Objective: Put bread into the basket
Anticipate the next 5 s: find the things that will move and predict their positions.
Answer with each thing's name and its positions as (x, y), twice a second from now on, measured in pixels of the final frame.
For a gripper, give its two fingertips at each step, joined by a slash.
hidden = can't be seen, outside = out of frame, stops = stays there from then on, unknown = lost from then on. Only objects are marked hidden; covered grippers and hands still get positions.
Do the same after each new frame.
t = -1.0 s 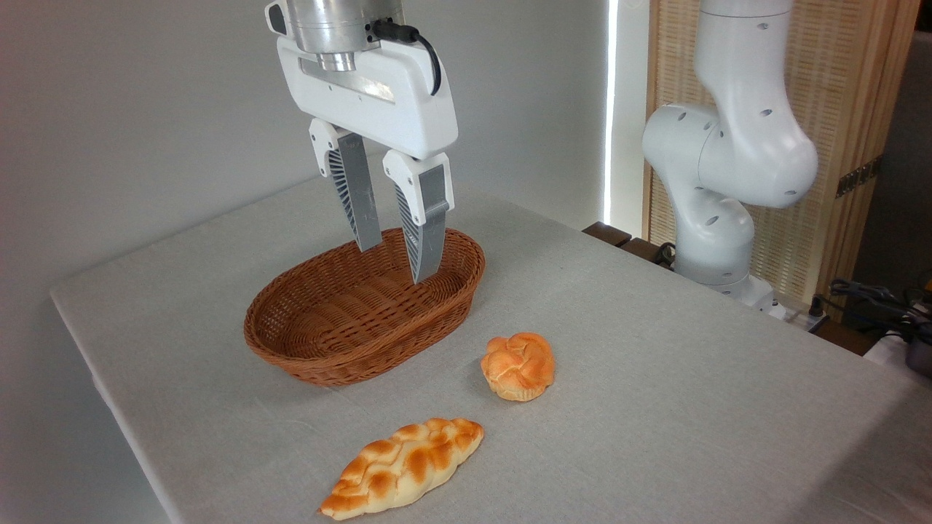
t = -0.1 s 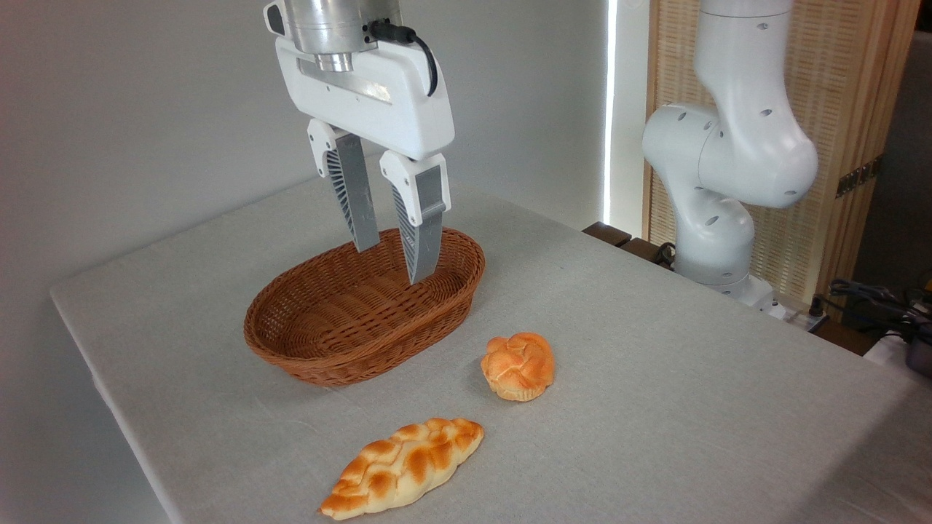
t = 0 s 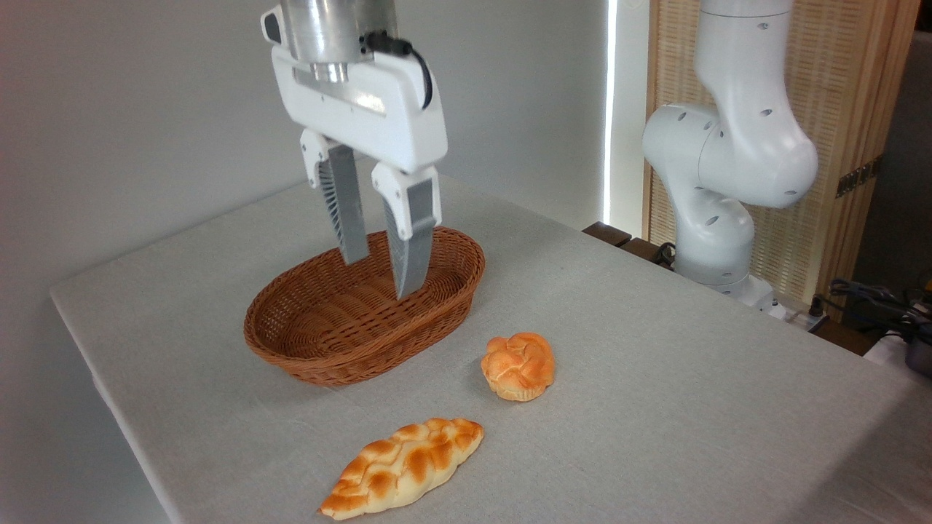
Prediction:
long braided bread loaf: (402, 467) (402, 467) (402, 467) (402, 469) (387, 390) (360, 279) (344, 299) (348, 307) (361, 328) stops
white robot gripper with gray fingers: (357, 261)/(409, 294) (387, 381)/(441, 418) (395, 450)/(444, 491) (399, 454)/(437, 486) (383, 373)/(422, 403) (354, 268)/(384, 288) (338, 287)/(369, 308) (339, 288)/(372, 309) (328, 280)/(369, 305) (344, 266)/(395, 295) (349, 263)/(403, 293)

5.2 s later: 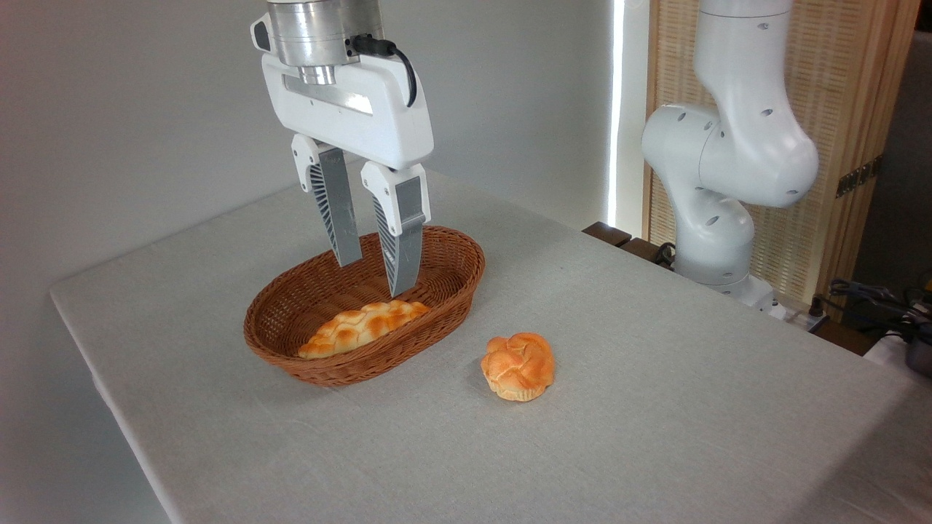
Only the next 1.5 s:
white robot gripper with gray fingers: (349, 263)/(403, 293) (360, 257)/(412, 287) (370, 252)/(419, 281) (364, 249)/(415, 279)

